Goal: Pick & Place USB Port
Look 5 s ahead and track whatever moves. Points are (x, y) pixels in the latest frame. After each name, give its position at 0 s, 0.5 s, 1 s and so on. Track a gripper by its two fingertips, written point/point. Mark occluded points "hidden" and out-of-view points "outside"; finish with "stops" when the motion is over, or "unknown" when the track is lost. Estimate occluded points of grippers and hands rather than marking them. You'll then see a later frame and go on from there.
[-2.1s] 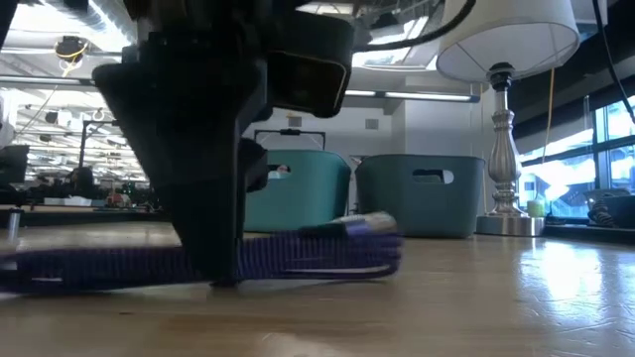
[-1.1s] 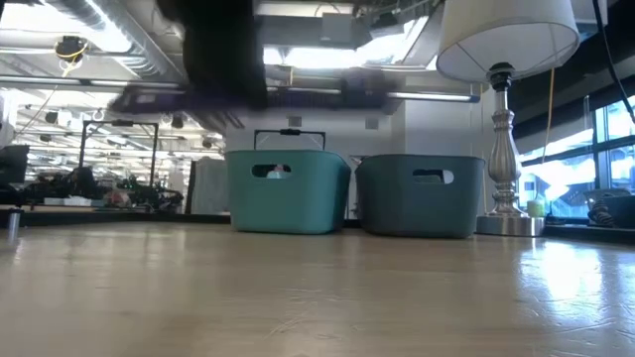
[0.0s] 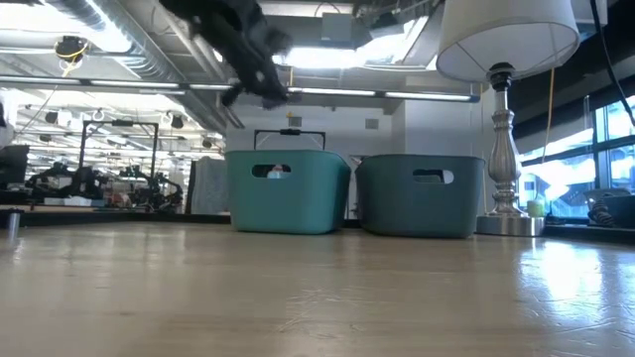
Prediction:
purple braided USB cable: (255, 94) (268, 142) hidden hidden hidden hidden hidden hidden hidden hidden hidden
robot's left gripper: (282, 96)/(284, 95) (301, 153)/(303, 152) (292, 169)/(294, 168) (294, 198)/(296, 197) (301, 194)/(310, 190) (305, 144)/(316, 133) outside outside outside outside outside

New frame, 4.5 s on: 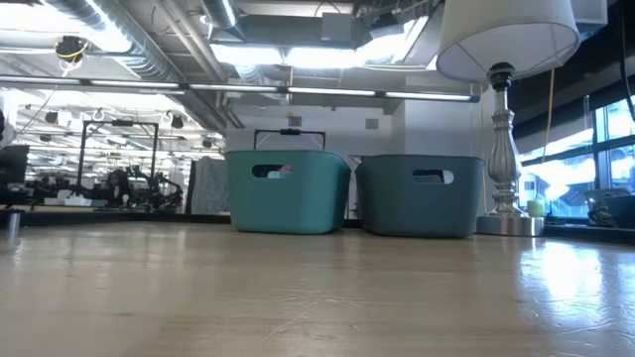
robot's left gripper: outside outside (132, 4)/(132, 4) (137, 79)/(137, 79) (154, 117)/(154, 117) (161, 111)/(161, 111) (163, 113)/(163, 113) (157, 126)/(157, 126) (157, 126)/(157, 126) (155, 130)/(155, 130) (171, 99)/(171, 98)
robot's right gripper: outside outside (485, 26)/(485, 26) (483, 101)/(483, 101) (450, 114)/(450, 114) (477, 88)/(477, 88) (501, 89)/(501, 89) (500, 126)/(500, 126) (498, 127)/(495, 128) (498, 113)/(495, 115) (486, 107)/(484, 110)

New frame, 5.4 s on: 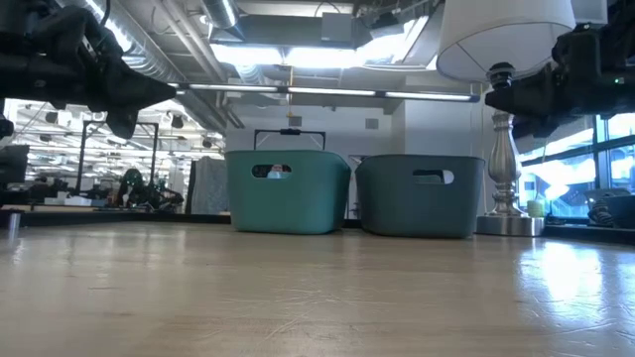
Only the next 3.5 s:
robot's right gripper: (484, 99)/(484, 102) (485, 95)/(485, 98) (501, 85)/(497, 88) (507, 79)/(502, 83) stops

